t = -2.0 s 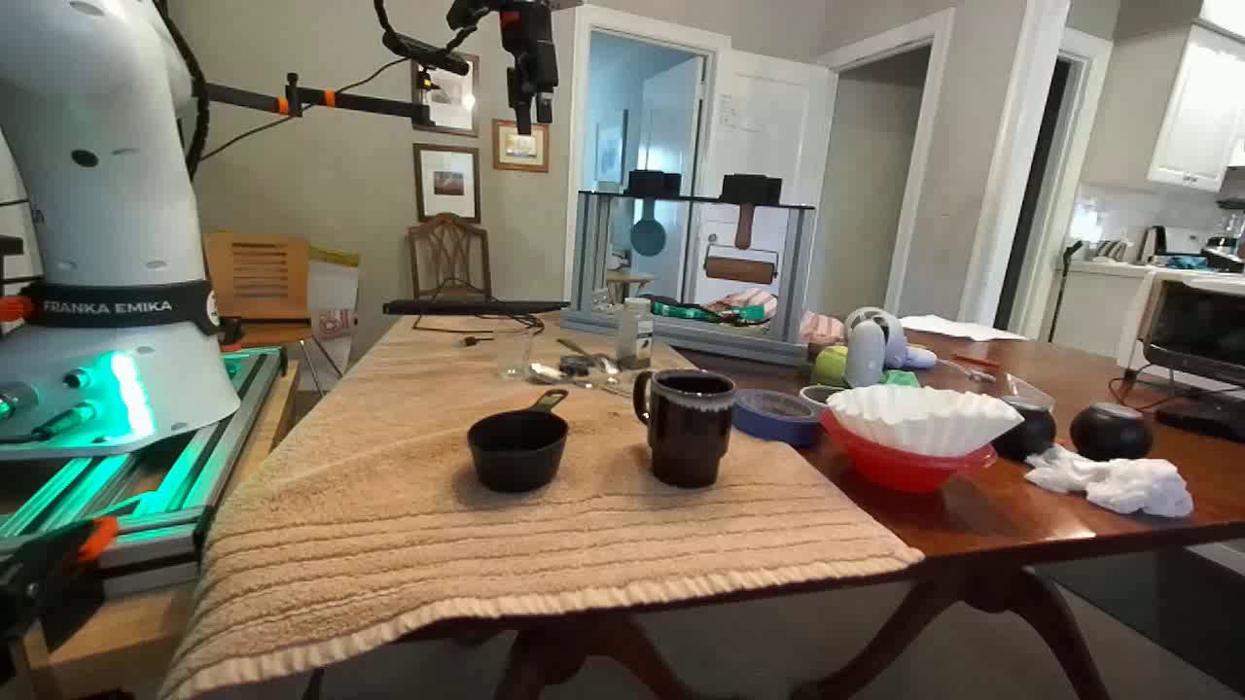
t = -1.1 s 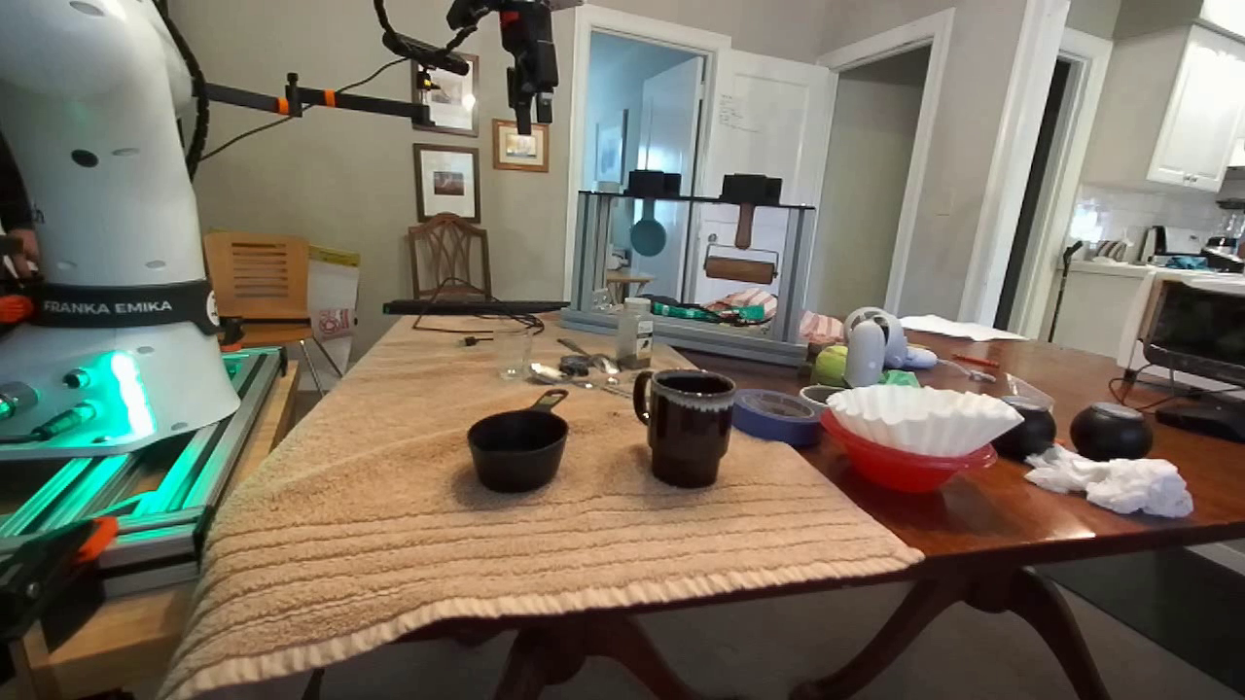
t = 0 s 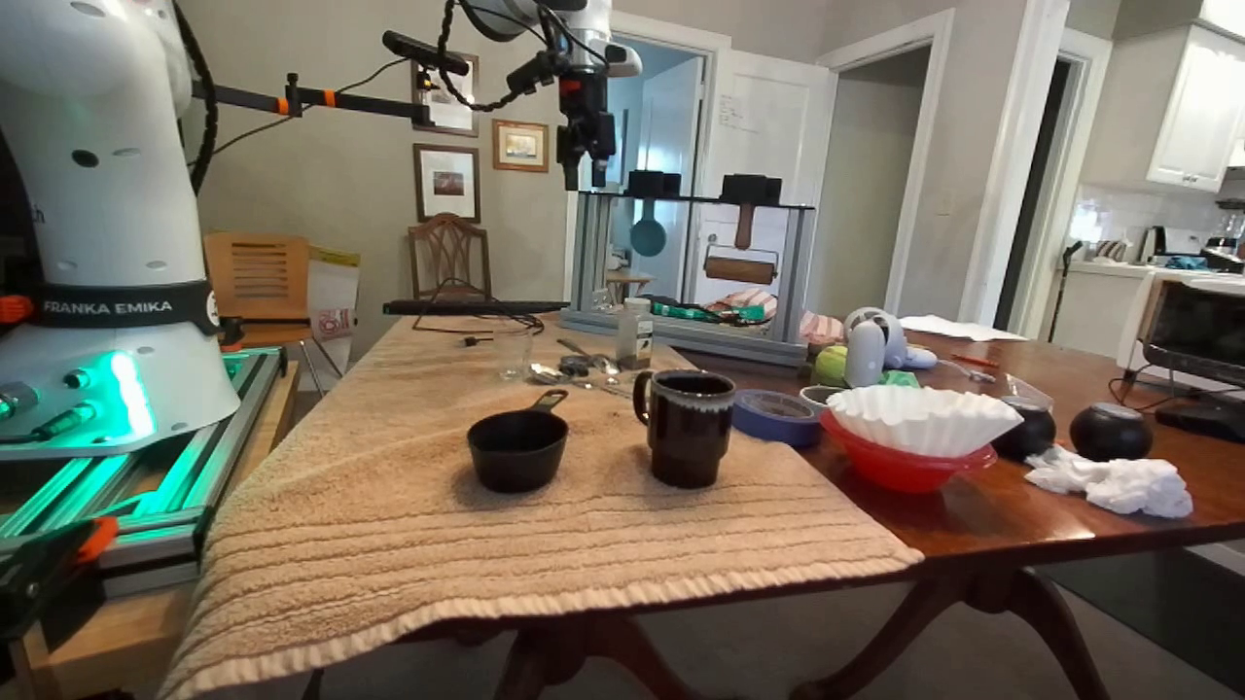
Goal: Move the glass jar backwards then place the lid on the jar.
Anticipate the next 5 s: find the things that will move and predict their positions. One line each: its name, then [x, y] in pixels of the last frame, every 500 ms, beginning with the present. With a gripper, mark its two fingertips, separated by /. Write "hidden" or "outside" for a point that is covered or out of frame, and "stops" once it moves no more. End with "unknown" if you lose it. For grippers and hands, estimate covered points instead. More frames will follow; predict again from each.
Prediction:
small glass jar with label: [634, 332] [634, 332] [634, 332] [634, 332] [634, 332] [634, 332] [634, 332] [639, 329] [662, 311] [685, 293] [700, 287]
gripper: [600, 187]/[574, 191] [620, 240]/[598, 236] [622, 264]/[601, 256] [640, 272]/[612, 270] [634, 294]/[603, 289] [644, 311]/[611, 304] [658, 335]/[625, 325] [646, 343]/[621, 332] [641, 342]/[624, 335] [679, 304]/[665, 300] [704, 296]/[692, 292]

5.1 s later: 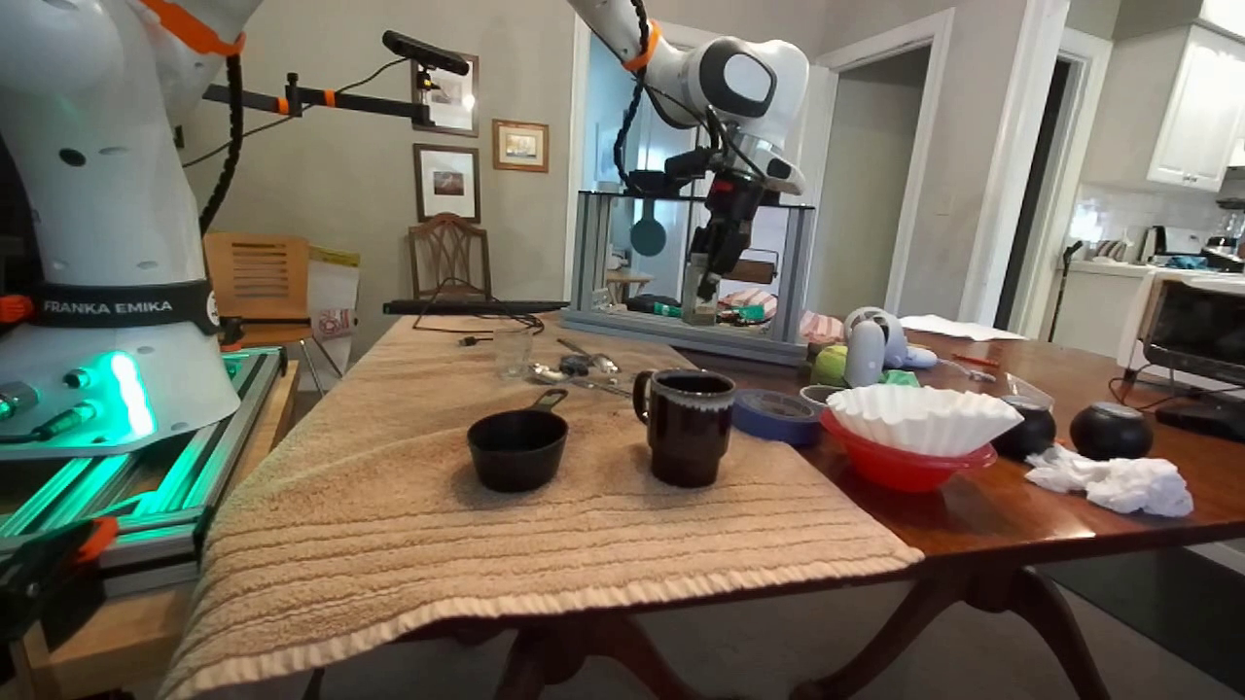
small glass jar with label: [700, 290] [716, 314] [731, 338] stops
gripper: [704, 298]/[693, 294] [715, 323]/[705, 319] [733, 350]/[723, 343] [738, 355]/[728, 347] [752, 341]/[737, 330] [774, 294]/[749, 284] [768, 204]/[727, 201] [710, 189]/[666, 180] [675, 212]/[633, 198] [671, 216]/[630, 202] [613, 251]/[579, 231]

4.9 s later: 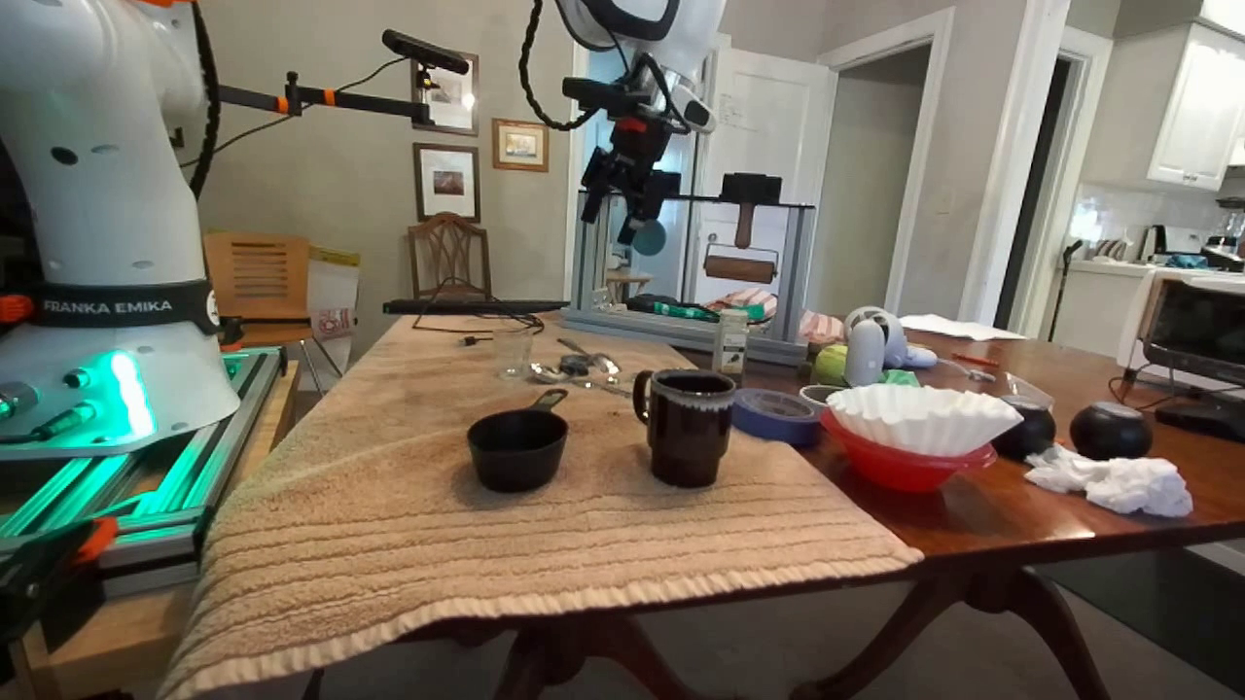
gripper: [623, 245]/[588, 226] [563, 285]/[537, 267] [555, 296]/[533, 290] [568, 313]/[544, 306] [577, 339]/[551, 329] [587, 357]/[560, 342] [588, 366]/[563, 348] [585, 368]/[562, 351] stops

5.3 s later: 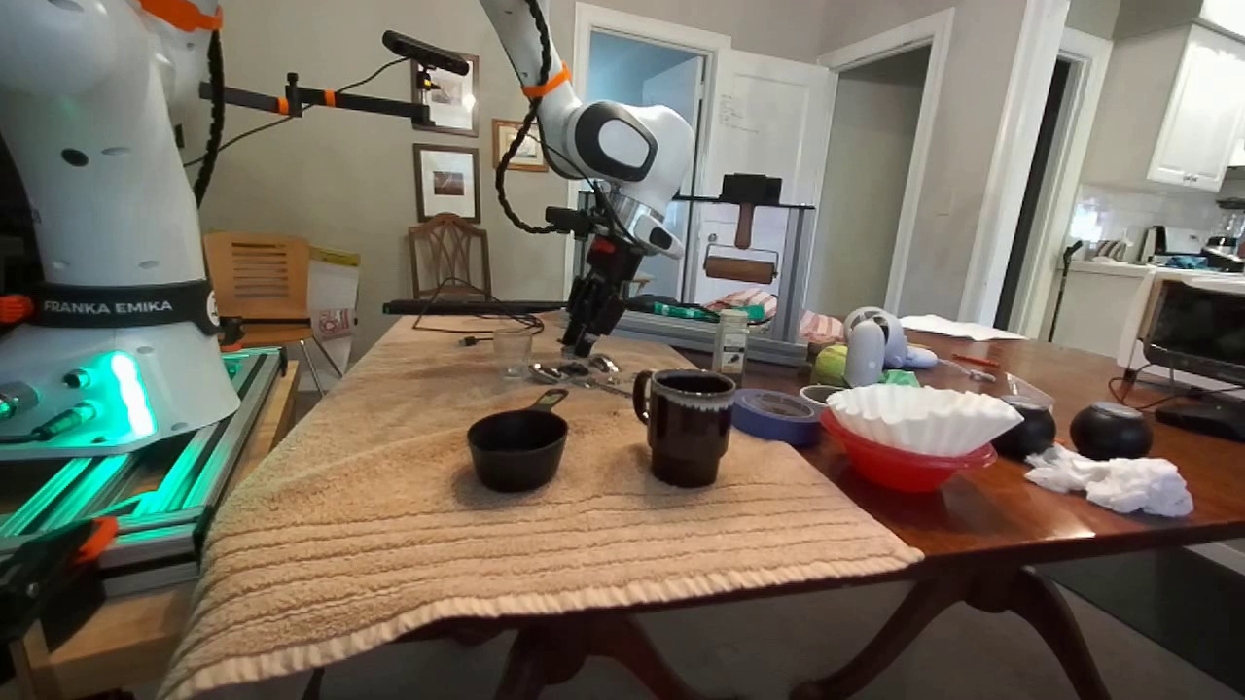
small dark jar lid: [574, 350] [605, 288] [628, 266] [640, 263] [662, 262] [699, 267] [725, 273] [725, 285] [731, 294] [739, 298] [741, 302]
gripper: [580, 355]/[569, 346] [611, 294]/[599, 288] [634, 272]/[623, 267] [630, 273]/[619, 268] [684, 258]/[665, 255] [725, 265]/[700, 260] [740, 275]/[714, 270] [736, 289]/[710, 284] [747, 296]/[721, 292] [756, 299]/[729, 295] [756, 303]/[728, 298]

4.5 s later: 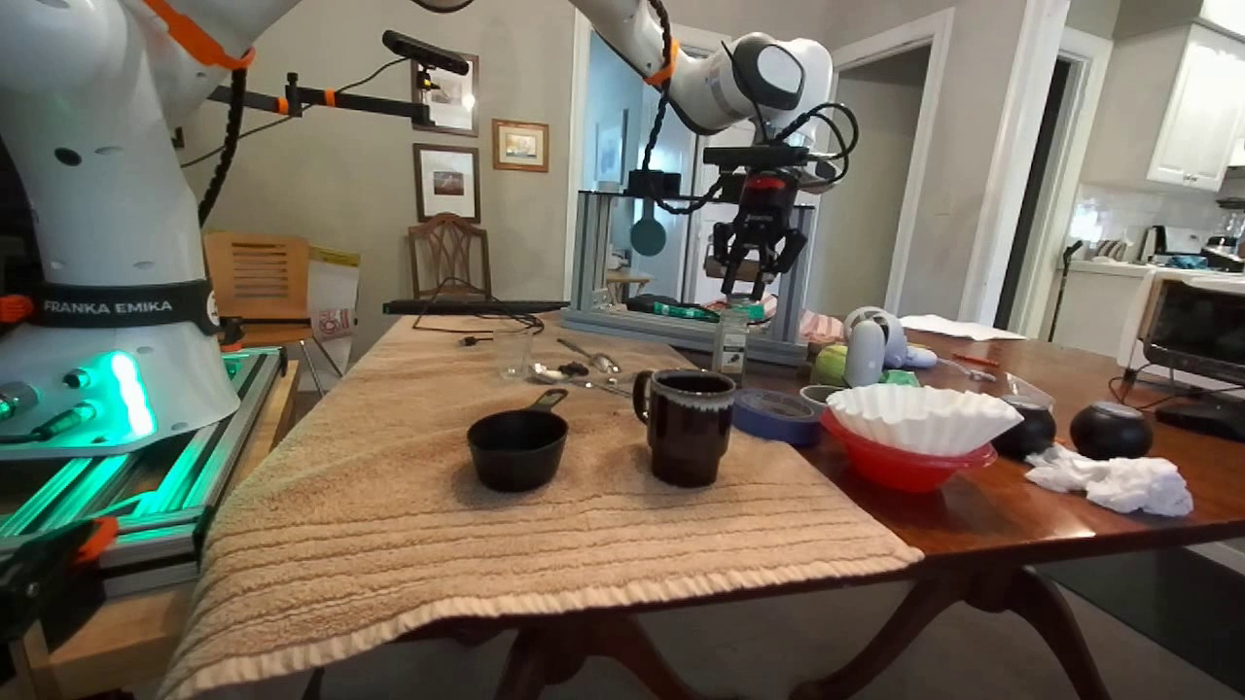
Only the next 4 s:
gripper: [756, 299]/[729, 295] [756, 303]/[728, 297] [757, 305]/[729, 300] [755, 305]/[727, 299] [753, 305]/[726, 300] [753, 307]/[725, 301] [758, 307]/[722, 300] [770, 301]/[716, 290] [794, 238]/[737, 234]

